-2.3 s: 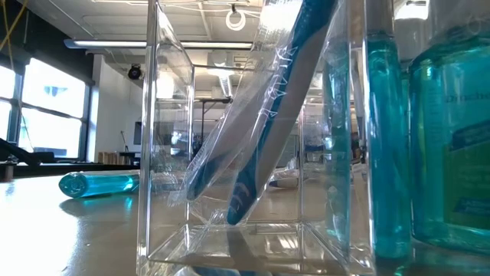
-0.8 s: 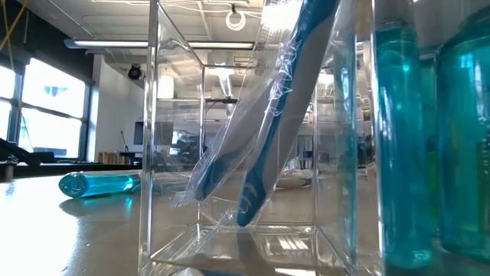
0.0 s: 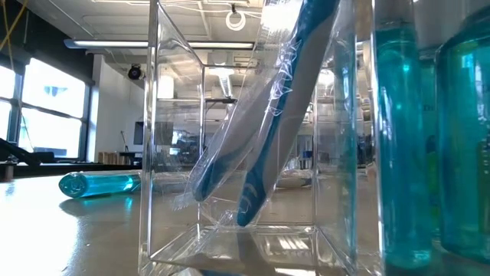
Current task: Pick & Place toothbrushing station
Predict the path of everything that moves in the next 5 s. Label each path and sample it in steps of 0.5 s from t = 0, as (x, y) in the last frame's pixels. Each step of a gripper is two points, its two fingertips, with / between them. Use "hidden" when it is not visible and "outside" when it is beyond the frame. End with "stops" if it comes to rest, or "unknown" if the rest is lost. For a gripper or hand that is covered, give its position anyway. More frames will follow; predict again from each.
black robot gripper: outside outside outside (182, 60)/(196, 60) (180, 67)/(193, 68) (176, 75)/(189, 78) (176, 81)/(187, 85) (190, 67)/(205, 66) (193, 78)/(206, 80) (193, 77)/(204, 82) (201, 77)/(212, 81)

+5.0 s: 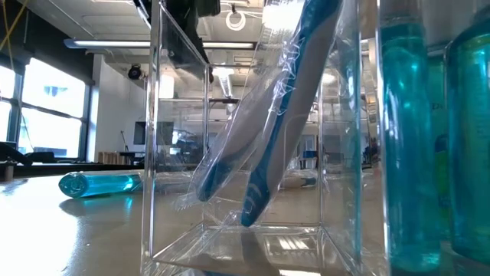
black robot gripper: (201, 77)/(212, 81) (207, 49)/(217, 49) outside outside outside outside outside outside outside outside outside

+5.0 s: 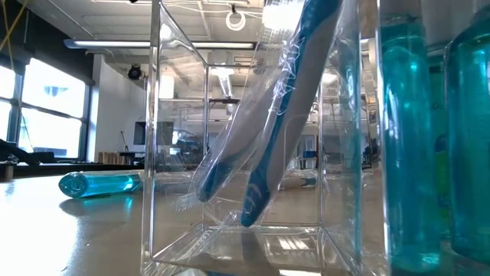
wrapped orange toothbrush: (195, 181) (195, 181) (195, 181) (195, 181) (195, 181) (195, 181) (195, 181) (195, 181) (181, 115) hidden hidden
black robot gripper: outside outside outside (172, 101)/(188, 102) (170, 133)/(187, 134) (167, 164)/(186, 166) (172, 175)/(185, 176) (176, 175)/(186, 176) (178, 110)/(189, 110) outside outside

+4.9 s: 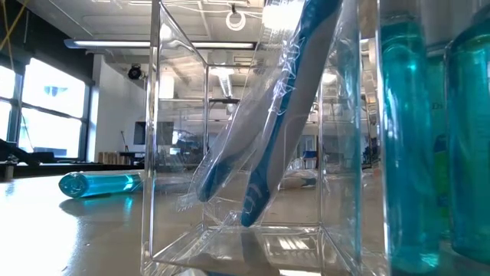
wrapped orange toothbrush: hidden (132, 2) (153, 3) (173, 4) (181, 6) (186, 9) (188, 6) (228, 6) (284, 37) (293, 86) (298, 103)

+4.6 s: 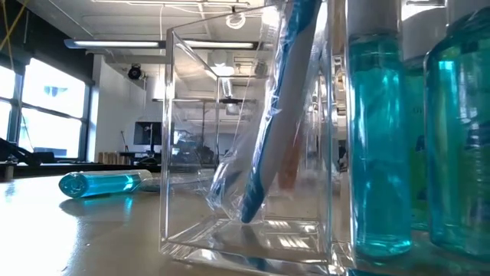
wrapped orange toothbrush: (295, 96) (299, 105) (302, 115) (304, 119) stops
small teal mouthwash bottle: (104, 183) (104, 183) (104, 183) (104, 183) (104, 183) (100, 182) (102, 180) (126, 147) (191, 44) hidden hidden
black robot gripper: outside outside (157, 13)/(165, 9) (135, 103)/(144, 95) (110, 161)/(124, 152) (96, 180)/(113, 182) (97, 182)/(112, 188) (123, 150)/(133, 156) (188, 48)/(198, 51) outside outside

